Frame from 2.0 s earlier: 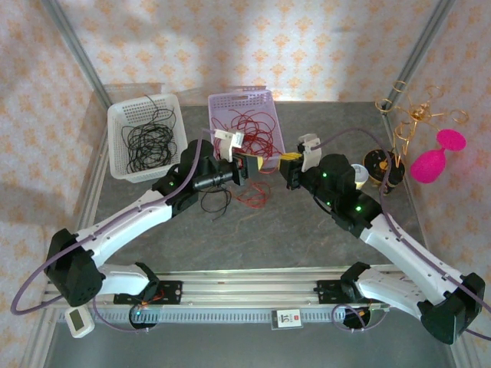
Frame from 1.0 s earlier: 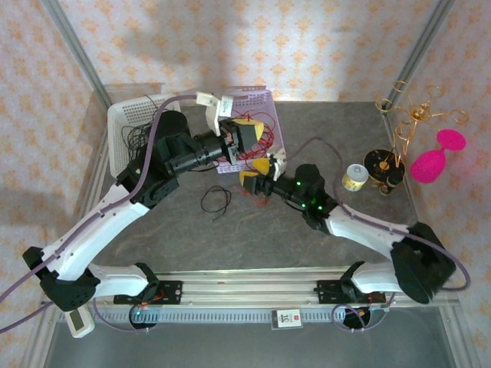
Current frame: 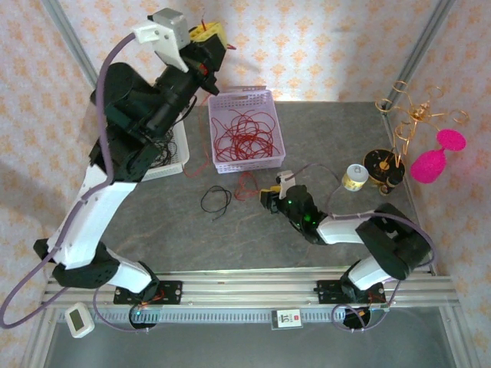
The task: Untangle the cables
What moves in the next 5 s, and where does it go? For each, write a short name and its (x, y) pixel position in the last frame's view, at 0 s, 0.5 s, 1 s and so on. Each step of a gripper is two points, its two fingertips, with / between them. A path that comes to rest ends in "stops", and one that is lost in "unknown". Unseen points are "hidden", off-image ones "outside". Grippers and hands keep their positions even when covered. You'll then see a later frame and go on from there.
red cable: (206, 124) (233, 83) (244, 119) (247, 136) stops
red cable: (246, 187) (246, 187) (247, 191) (247, 191) (246, 191) (245, 191) (244, 191) (247, 190) (255, 185) (257, 180) (252, 173)
robot's left gripper: (217, 25)/(217, 25) (220, 3)/(220, 3) (249, 65)/(249, 65) (244, 115)/(252, 114) (228, 105)/(243, 105) (200, 181)/(210, 181) (201, 185)/(210, 184) (205, 186)/(214, 186) (227, 182)/(236, 184) (237, 181)/(248, 187) (251, 179)/(251, 179)
robot's right gripper: (263, 191)/(271, 189) (275, 190)/(285, 188) (283, 197)/(293, 196) (281, 203)/(292, 202) (269, 195)/(280, 193) (247, 193)/(257, 189) (240, 198)/(248, 193) (248, 187)/(248, 187) (258, 167)/(258, 167) (261, 151)/(261, 151) (263, 148)/(263, 148)

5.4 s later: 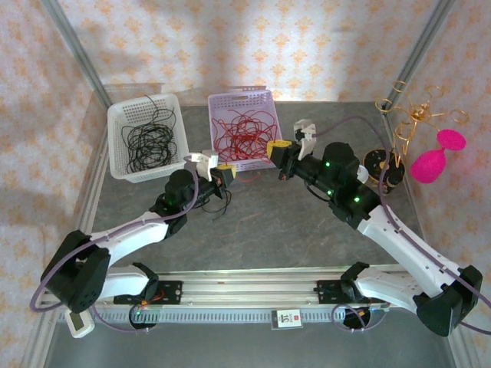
red cable: (249, 167) (247, 145) (247, 126) (246, 116) (241, 122) (241, 119) (245, 132) stops
black cable: (216, 200) (216, 200) (216, 200) (216, 200) (216, 200) (216, 200) (216, 200) (216, 200) (216, 200) (216, 200) (222, 180)
robot's left gripper: (234, 167)/(234, 167) (196, 167)/(196, 167) (189, 157)/(189, 157) (213, 117)/(213, 117) (223, 97)/(223, 97) (232, 83)/(232, 83) (241, 113)/(248, 114) (220, 121)/(234, 121) (193, 196)/(207, 191) (201, 210)/(212, 202) (207, 194)/(207, 194)
robot's right gripper: (269, 144)/(269, 144) (304, 124)/(304, 124) (331, 115)/(331, 115) (285, 117)/(285, 117) (270, 126)/(283, 127) (288, 152)/(304, 152) (295, 176)/(310, 177) (291, 179)/(305, 180) (279, 183)/(292, 183) (280, 182)/(293, 182) (281, 186)/(294, 186)

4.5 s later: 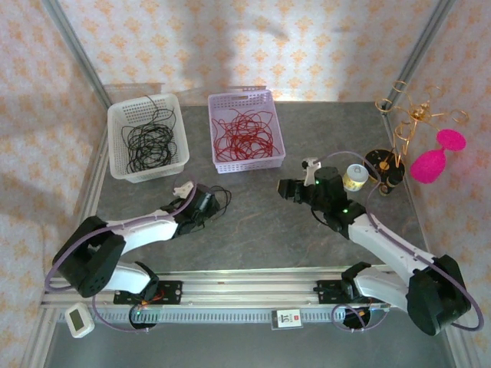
black cable: (216, 200) (222, 180) (228, 162) (234, 157) (235, 157) (232, 156) (238, 156) (244, 157) (249, 158) (250, 173) (249, 179)
robot's left gripper: (201, 210)/(212, 202) (208, 193)/(208, 193) (211, 155)/(211, 155) (215, 153)/(215, 153) (217, 154)/(217, 154) (211, 144)/(211, 144) (217, 132)/(217, 132) (229, 139)/(229, 139) (233, 148)/(233, 148) (233, 167)/(233, 167) (234, 181)/(234, 181)
robot's right gripper: (280, 182)/(294, 182) (281, 186)/(294, 186) (271, 181)/(280, 180) (256, 177)/(260, 175) (248, 169)/(250, 169) (248, 187)/(248, 187) (256, 188)/(259, 190) (254, 140)/(269, 132) (261, 126)/(270, 124) (272, 124)/(288, 119) (287, 123)/(299, 119)

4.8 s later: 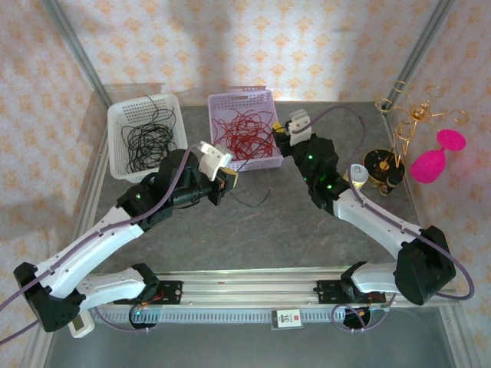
black cable: (249, 176) (247, 184) (248, 186) (251, 178) (241, 153) (226, 159) (223, 159) (222, 159) (215, 146) (188, 128) (152, 125)
robot's left gripper: (236, 174)/(236, 174) (229, 192)/(229, 192) (227, 195)/(227, 195) (230, 194)/(230, 194) (211, 160)/(211, 160) (203, 152)/(203, 152) (204, 151)/(204, 151) (203, 147)/(203, 147) (190, 140)/(190, 140) (164, 117)/(164, 117) (132, 107)/(132, 107)
robot's right gripper: (278, 122)/(292, 117) (298, 121)/(303, 119) (303, 120)/(303, 120) (306, 126)/(322, 119) (313, 139)/(336, 136) (276, 153)/(289, 151) (227, 173)/(238, 171) (241, 169)/(241, 169) (258, 175)/(257, 176) (281, 173)/(279, 177) (299, 173)/(302, 177)

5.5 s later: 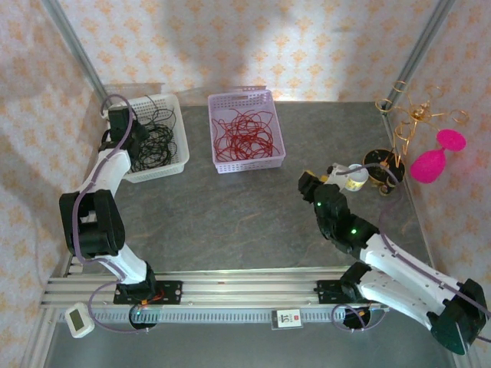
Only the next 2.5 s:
robot's left gripper: (130, 131)/(136, 128) (118, 138)/(132, 130) (137, 174)/(155, 167) (125, 178)/(149, 168) (137, 178)/(161, 173) (139, 170)/(166, 166)
robot's right gripper: (308, 172)/(322, 177) (347, 176)/(371, 188) (341, 170)/(365, 179) (333, 166)/(359, 172) stops

